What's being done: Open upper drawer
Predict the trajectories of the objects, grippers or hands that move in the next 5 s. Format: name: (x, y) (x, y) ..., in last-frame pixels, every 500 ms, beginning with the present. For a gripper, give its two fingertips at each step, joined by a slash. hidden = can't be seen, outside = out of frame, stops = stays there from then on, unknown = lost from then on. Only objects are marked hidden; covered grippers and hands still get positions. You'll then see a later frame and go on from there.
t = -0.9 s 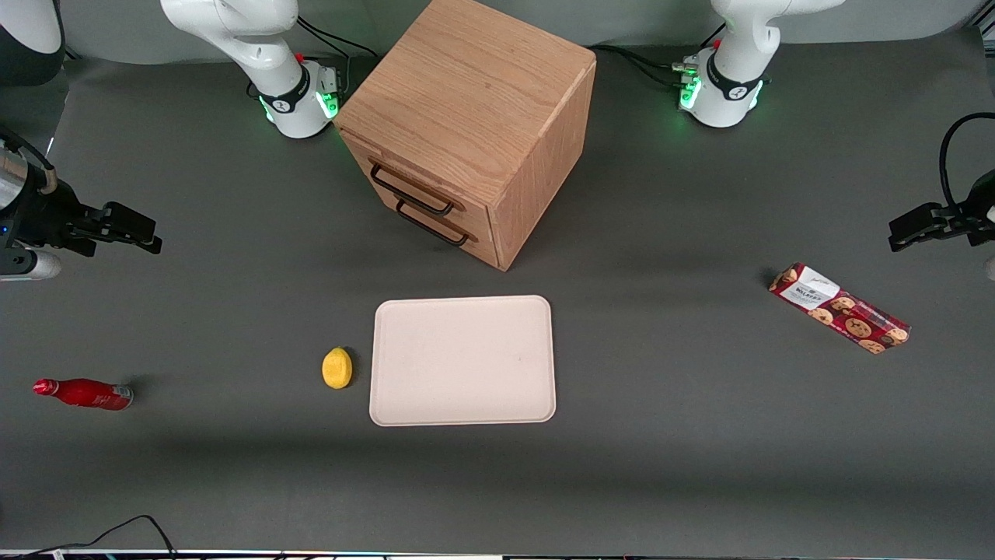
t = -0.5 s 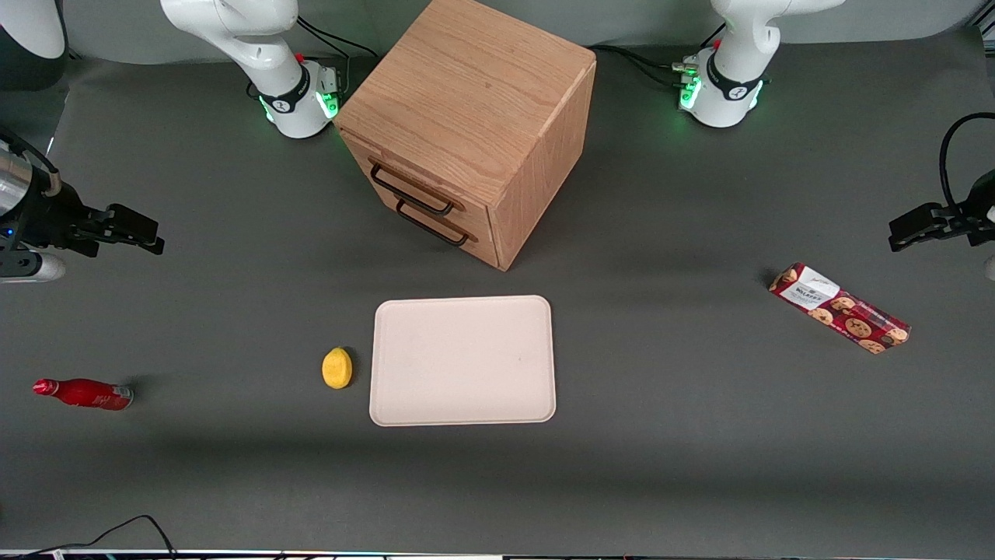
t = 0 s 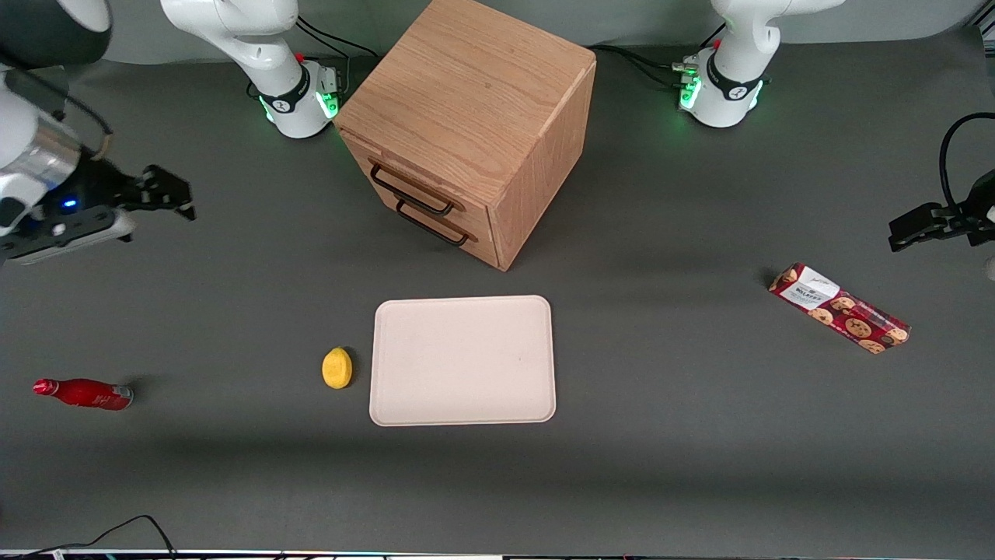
wooden upper drawer with black handle: (452, 135) (452, 135) (452, 135) (452, 135) (452, 135) (452, 135) (452, 136) (449, 140) (442, 149) (430, 164) (419, 179)
gripper: (134, 236)/(193, 216) (252, 224)/(297, 188) (337, 217)/(373, 176) (371, 226)/(403, 187) (380, 228)/(410, 190) (383, 230)/(413, 193) (386, 233)/(414, 196) (382, 236)/(411, 199) (371, 245)/(402, 209) (351, 257)/(383, 223) (330, 269)/(365, 236)

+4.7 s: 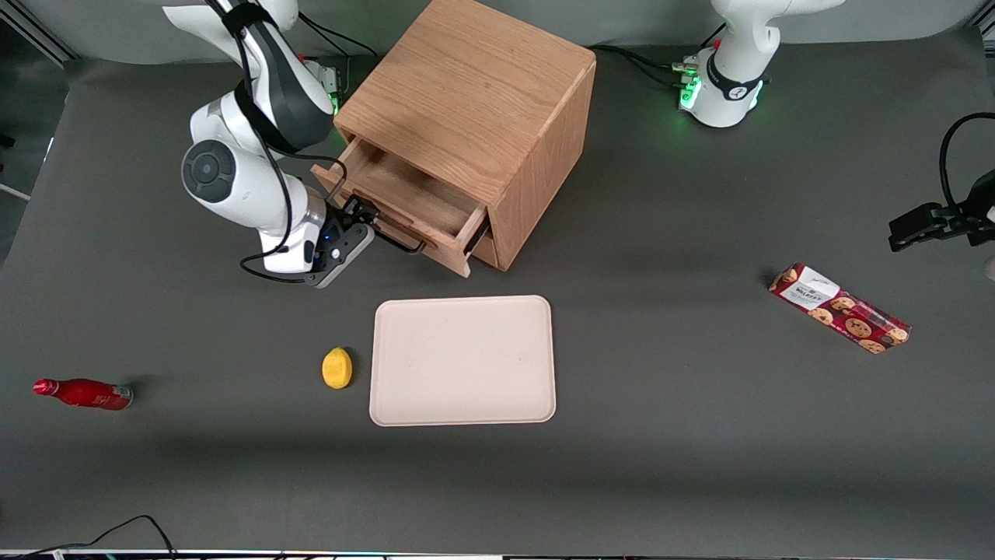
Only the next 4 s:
wooden upper drawer with black handle: (426, 170) (415, 184) (404, 199) (392, 213) (378, 227) (366, 236) stops
gripper: (342, 262)/(375, 229) (323, 272)/(358, 240) (304, 282)/(341, 252) (279, 295)/(318, 268) (252, 306)/(293, 282) (240, 312)/(281, 289) (221, 314)/(265, 290) (122, 306)/(179, 284) (33, 252)/(101, 247)

